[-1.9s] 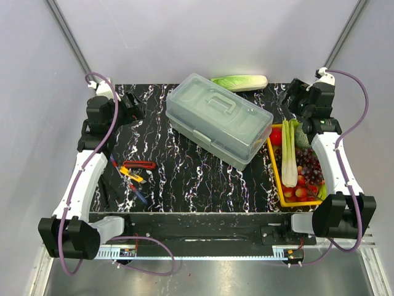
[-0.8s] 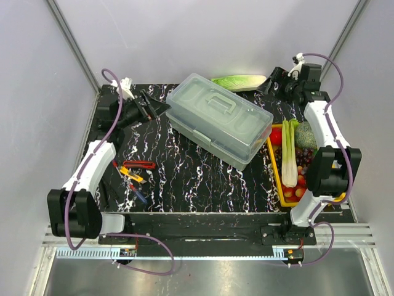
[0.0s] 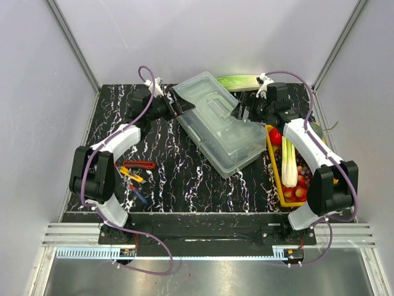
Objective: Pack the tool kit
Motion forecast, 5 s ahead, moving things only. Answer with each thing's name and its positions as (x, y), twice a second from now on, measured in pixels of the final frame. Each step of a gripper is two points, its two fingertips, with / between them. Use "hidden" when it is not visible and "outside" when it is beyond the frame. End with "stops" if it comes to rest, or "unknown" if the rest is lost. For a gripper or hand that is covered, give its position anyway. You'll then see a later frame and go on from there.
robot's left gripper: (185, 111)/(195, 106) (183, 109)/(196, 104) (128, 107)/(148, 100) (151, 124)/(167, 119) (176, 132)/(187, 123) (182, 124)/(191, 114) (183, 128)/(189, 115) (191, 128)/(191, 116) (195, 132)/(195, 120) stops
robot's right gripper: (231, 114)/(248, 116) (232, 119)/(250, 121) (236, 104)/(256, 106) (231, 109)/(251, 108) (215, 121)/(231, 115) (211, 116)/(226, 111) (209, 101)/(230, 99) (213, 104)/(234, 106) (221, 111)/(242, 112) (231, 120)/(253, 119) (231, 120)/(251, 119)

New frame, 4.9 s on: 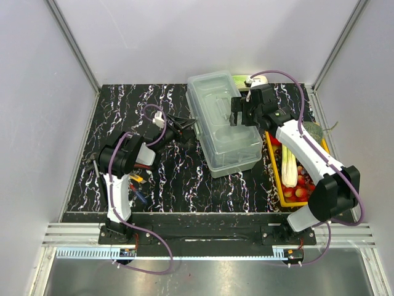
robot's left gripper: (197, 130)/(196, 121) (198, 131)/(197, 121) (198, 127)/(198, 119) (198, 127)/(198, 119) (197, 126)/(198, 119) (196, 123)/(197, 119) (195, 119)/(199, 113) (190, 134)/(196, 123) (196, 133)/(196, 120) (197, 127)/(196, 116) (197, 125)/(197, 117)

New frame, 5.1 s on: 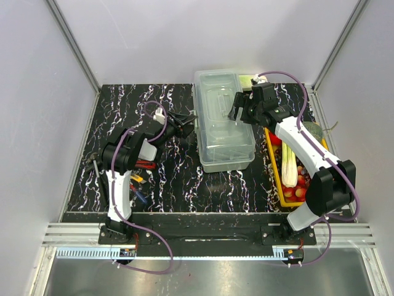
green toolbox with clear lid: (223, 121) (223, 121) (223, 121) (221, 121) (219, 121) (217, 121) (217, 121) (217, 121) (217, 121) (213, 122) (213, 122)
robot's left gripper: (197, 125)/(197, 117) (196, 124)/(197, 117) (194, 124)/(197, 117) (191, 124)/(192, 117) (187, 127)/(187, 119) (181, 140)/(181, 127) (161, 103)/(170, 90) (189, 95)/(202, 85) (219, 97)/(230, 91) (217, 102)/(230, 96) (219, 101)/(231, 97)
robot's right gripper: (229, 117)/(248, 121) (229, 117)/(248, 121) (229, 117)/(247, 121) (227, 117)/(246, 120) (225, 117)/(243, 120) (224, 116)/(242, 120) (228, 116)/(247, 121) (248, 113)/(265, 121) (248, 128)/(262, 135) (242, 137)/(256, 141) (245, 139)/(261, 142)

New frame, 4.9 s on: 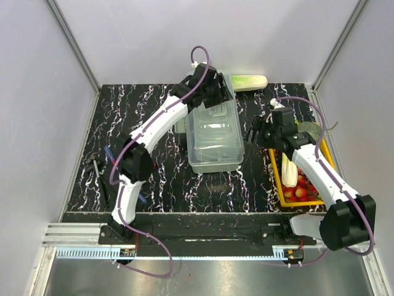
robot's left gripper: (220, 102)/(232, 97) (223, 100)/(234, 95) (230, 97)/(238, 91) (231, 97)/(238, 91) (230, 97)/(237, 92) (215, 98)/(229, 92) (168, 107)/(184, 98) (165, 131)/(181, 121) (169, 148)/(182, 139) (176, 148)/(186, 141) (175, 142)/(182, 137)
robot's right gripper: (244, 139)/(260, 142) (246, 139)/(262, 143) (244, 128)/(259, 132) (233, 108)/(241, 112) (228, 105)/(233, 108) (227, 104)/(230, 106) (224, 105)/(225, 105) (221, 102)/(221, 102) (226, 97)/(226, 97) (227, 97)/(227, 97) (239, 96)/(239, 96)

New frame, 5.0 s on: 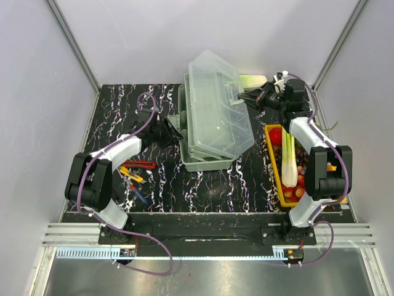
green toolbox with clear lid: (214, 114) (212, 112) (211, 112) (209, 113) (207, 113) (207, 113) (205, 114) (205, 115) (207, 116) stops
robot's left gripper: (175, 142)/(182, 137) (171, 139)/(177, 134) (157, 134)/(163, 128) (150, 134)/(157, 127) (150, 134)/(157, 127) (151, 135)/(157, 128) (153, 139)/(159, 132) (154, 138)/(159, 132) (159, 138)/(164, 134) (159, 142)/(164, 137) (143, 136)/(159, 125)
robot's right gripper: (239, 96)/(239, 96) (254, 100)/(254, 100) (254, 108)/(254, 108) (249, 114)/(250, 116) (250, 120)/(254, 127) (256, 121)/(258, 124) (258, 125)/(259, 126) (267, 123)/(270, 127) (257, 109)/(267, 117) (259, 123)/(269, 130) (276, 119)/(293, 132)

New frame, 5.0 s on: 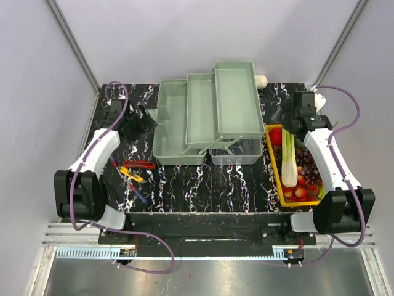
red and black utility knife: (139, 165) (139, 165) (139, 165) (138, 159) (136, 145) (133, 131) (143, 121) (175, 119) (207, 116) (211, 117) (213, 118)
robot's left gripper: (140, 136)/(156, 125) (125, 165)/(139, 151) (131, 171)/(141, 156) (133, 171)/(141, 157) (134, 165)/(138, 160) (128, 146)/(132, 141) (138, 105)/(143, 100) (195, 95)/(200, 93) (207, 111)/(212, 109) (211, 115)/(216, 113) (204, 110)/(213, 107)
robot's right gripper: (277, 119)/(295, 132) (284, 117)/(302, 131) (291, 118)/(308, 134) (291, 121)/(308, 137) (290, 121)/(306, 137) (293, 102)/(308, 119) (288, 97)/(303, 113) (285, 99)/(300, 114) (284, 102)/(299, 117) stops

